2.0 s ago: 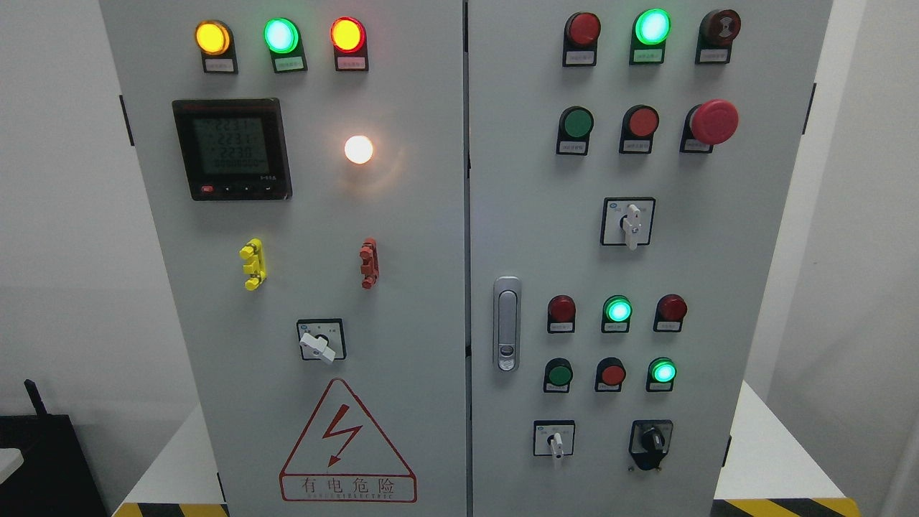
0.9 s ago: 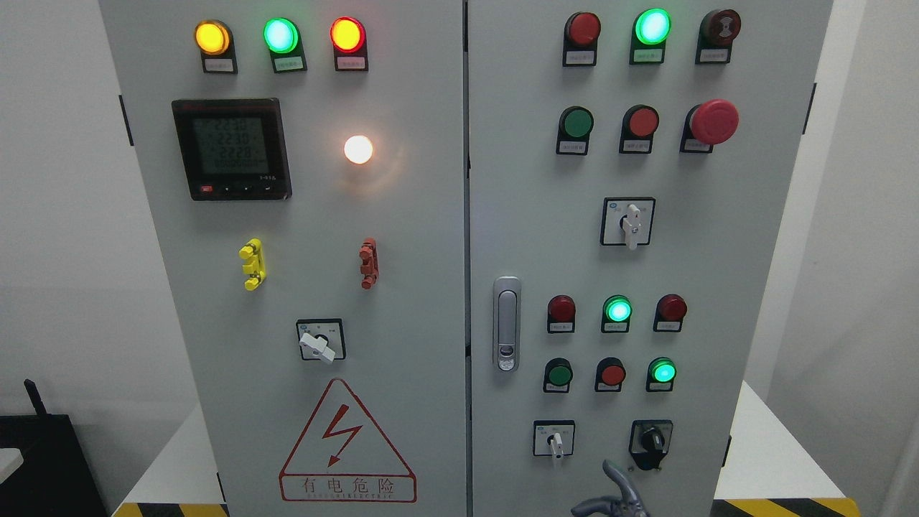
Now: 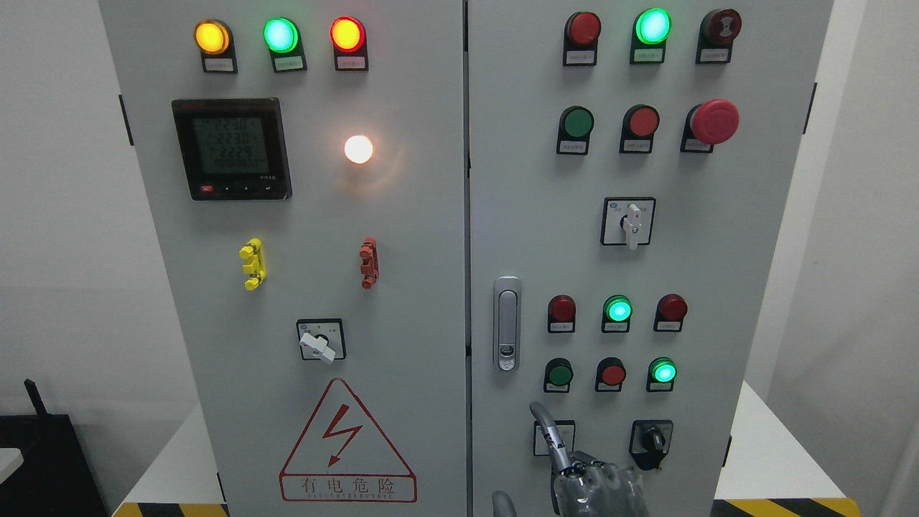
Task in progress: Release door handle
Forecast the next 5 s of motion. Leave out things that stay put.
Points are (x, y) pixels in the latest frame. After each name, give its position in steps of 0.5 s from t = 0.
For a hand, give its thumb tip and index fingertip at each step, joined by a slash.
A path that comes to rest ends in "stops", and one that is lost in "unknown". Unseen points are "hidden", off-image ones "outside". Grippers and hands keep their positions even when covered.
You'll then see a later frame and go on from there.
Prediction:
grey robot hand: (498, 494)/(534, 405) (494, 476)/(526, 390) (489, 459)/(518, 375) (487, 448)/(512, 365) (486, 447)/(511, 364) stops

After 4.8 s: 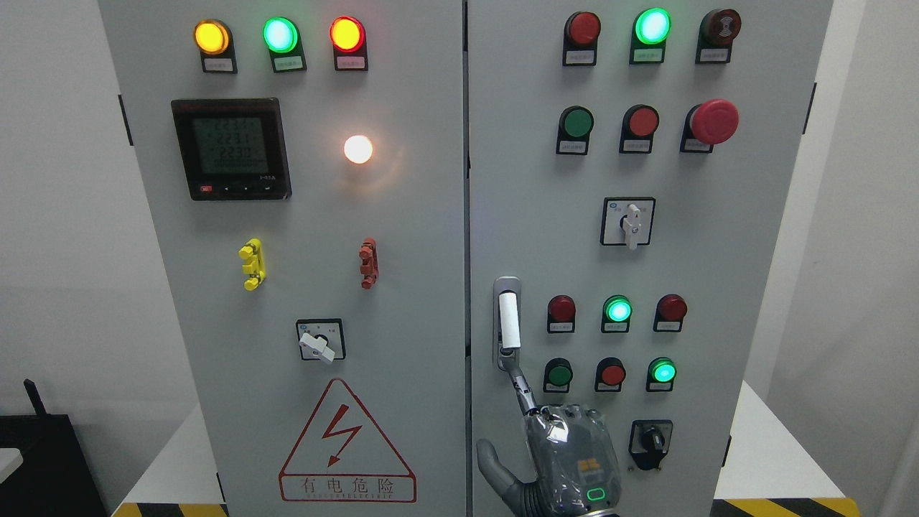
grey robot hand: (482, 442)/(507, 359) (488, 442)/(514, 381) (500, 441)/(526, 414) (493, 424)/(531, 420) (484, 394)/(532, 406) (481, 371)/(527, 386) (481, 353)/(524, 371) (487, 348)/(526, 366) (491, 346)/(529, 366) (495, 345)/(533, 366) (498, 345)/(537, 366)

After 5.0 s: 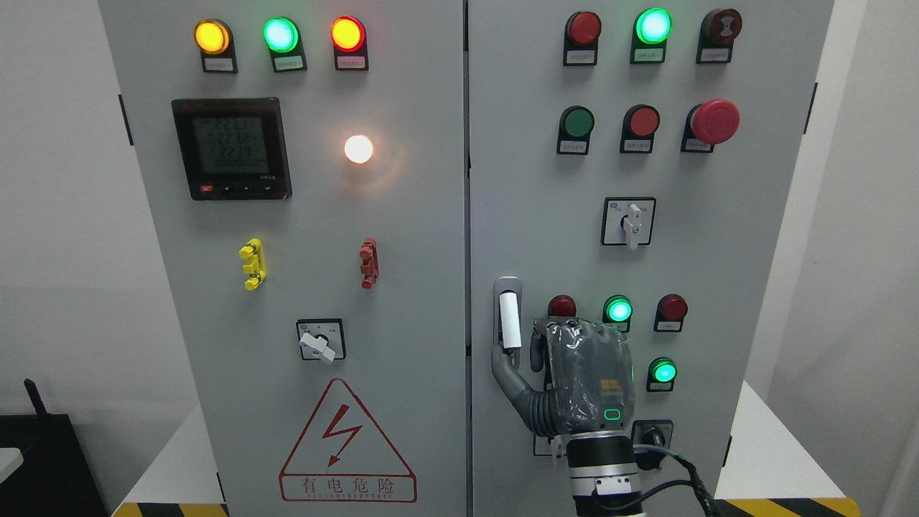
grey robot hand: (498, 345)/(537, 366) (502, 343)/(542, 365) (508, 341)/(547, 365) (513, 340)/(550, 365) (517, 339)/(554, 365) (519, 340)/(557, 365) (522, 341)/(561, 364) (526, 341)/(565, 363) (533, 338)/(570, 360) (536, 334)/(572, 359) (537, 331)/(573, 357)

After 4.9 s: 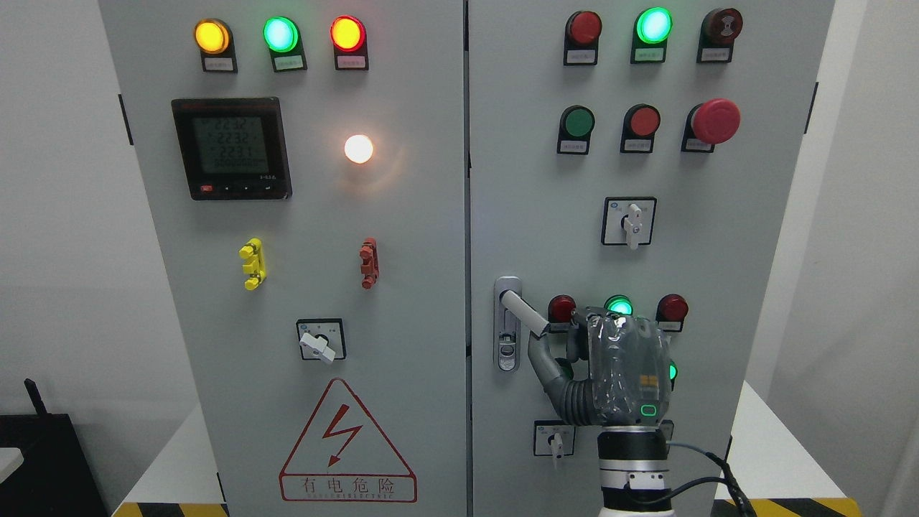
grey robot hand: (537, 332)/(573, 358) (537, 330)/(573, 356) (538, 329)/(574, 355) (538, 329)/(574, 355) (540, 325)/(576, 351) (541, 323)/(576, 349) (541, 323)/(576, 349) (540, 325)/(576, 353) (542, 329)/(577, 361) (556, 354)/(586, 374) (586, 404)/(606, 395)

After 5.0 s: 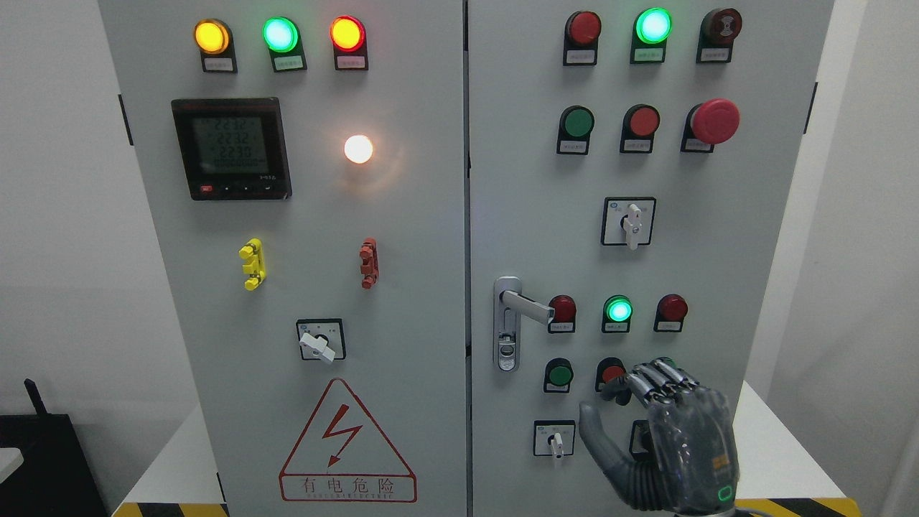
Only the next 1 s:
grey robot hand: (586, 404)/(606, 395) (629, 437)/(648, 373) (650, 442)/(686, 358)

